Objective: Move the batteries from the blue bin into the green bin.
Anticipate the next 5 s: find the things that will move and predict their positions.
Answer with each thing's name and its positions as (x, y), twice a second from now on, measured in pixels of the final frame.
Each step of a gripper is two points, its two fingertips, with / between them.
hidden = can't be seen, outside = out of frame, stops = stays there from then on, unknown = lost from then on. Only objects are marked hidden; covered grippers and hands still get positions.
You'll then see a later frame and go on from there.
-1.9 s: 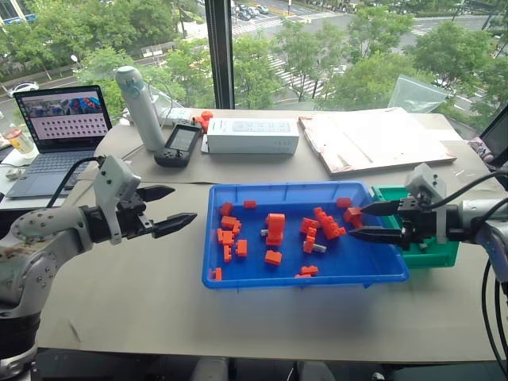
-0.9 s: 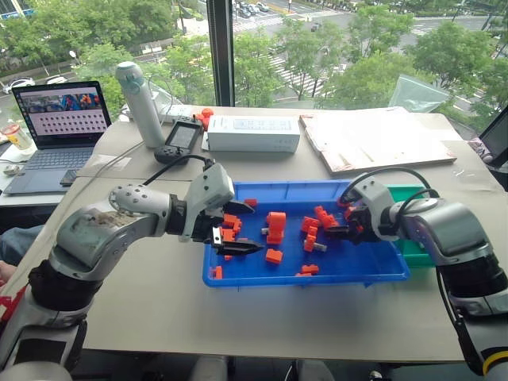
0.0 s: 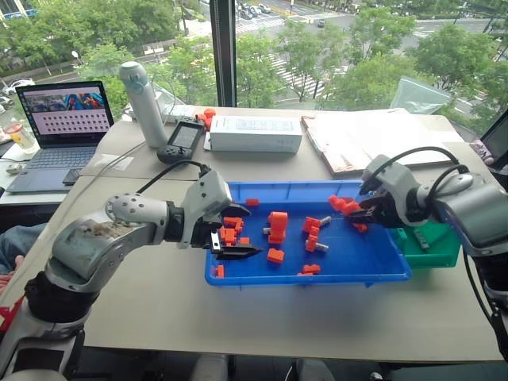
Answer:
long orange brick stack: (348, 206) (346, 255) (345, 264) stops
grey battery: (320, 221) (320, 221) (320, 221) (320, 221) (340, 196) (382, 204) (405, 227) hidden hidden (402, 229) (402, 229)
grey battery: (315, 246) (315, 246) (315, 246) (315, 246) (315, 245) (314, 244) (314, 244) (314, 244) (314, 243) (386, 216) (411, 224)
stepped orange brick stack: (309, 233) (309, 233) (309, 233) (309, 233) (299, 234) (293, 235) stops
left gripper: (252, 214)/(263, 250) (253, 210)/(263, 247) (251, 208)/(262, 244) (247, 208)/(259, 244) (253, 206)/(265, 243) (267, 201)/(278, 238) (267, 201)/(280, 237) (257, 211)/(267, 249) (256, 219)/(263, 257) (275, 202)/(285, 241) (273, 184)/(287, 220)
right gripper: (355, 206)/(345, 216) (346, 211)/(334, 238) (331, 197)/(320, 226) (321, 210)/(316, 227) (345, 194)/(341, 203) (396, 190)/(389, 203) (381, 182)/(372, 210) (321, 213)/(314, 243) (311, 234)/(307, 245) (384, 211)/(378, 218) (420, 190)/(406, 204)

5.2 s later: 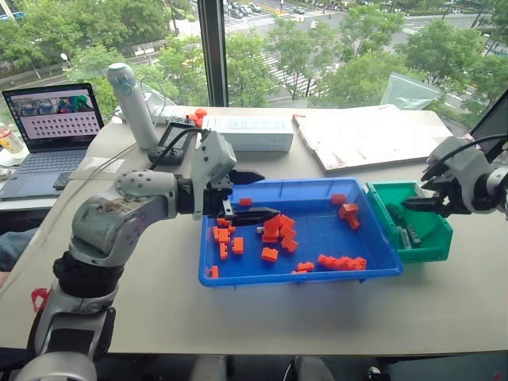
grey battery: (271, 230) (271, 230) (270, 230) (268, 229) (268, 229) (268, 229) (268, 229) (272, 224) (294, 194) (380, 196) (403, 217)
stepped orange brick stack: (291, 234) (293, 234) (300, 234) (303, 233) stops
large orange block: (275, 224) (275, 224) (285, 219) (325, 202) (335, 217) (335, 217) (335, 217) hidden (337, 217) stops
thin orange brick: (273, 239) (273, 239) (271, 237) (271, 237) (271, 237) (271, 237) (272, 237) (277, 241) (289, 255) stops
left gripper: (265, 178)/(280, 212) (213, 200)/(229, 231) (210, 204)/(226, 237) (214, 203)/(229, 237) (216, 204)/(232, 238) (215, 205)/(231, 239) (215, 204)/(231, 239) (217, 203)/(233, 237) (227, 198)/(242, 233) (256, 179)/(271, 214) (229, 163)/(250, 192)
right gripper: (420, 184)/(401, 203) (288, 204)/(279, 221) (280, 206)/(271, 224) (314, 187)/(304, 204) (290, 198)/(281, 223) (277, 212)/(270, 229) (266, 214)/(260, 231) (264, 219)/(260, 228) (285, 190)/(282, 198) (380, 180)/(372, 188) (412, 191)/(395, 202)

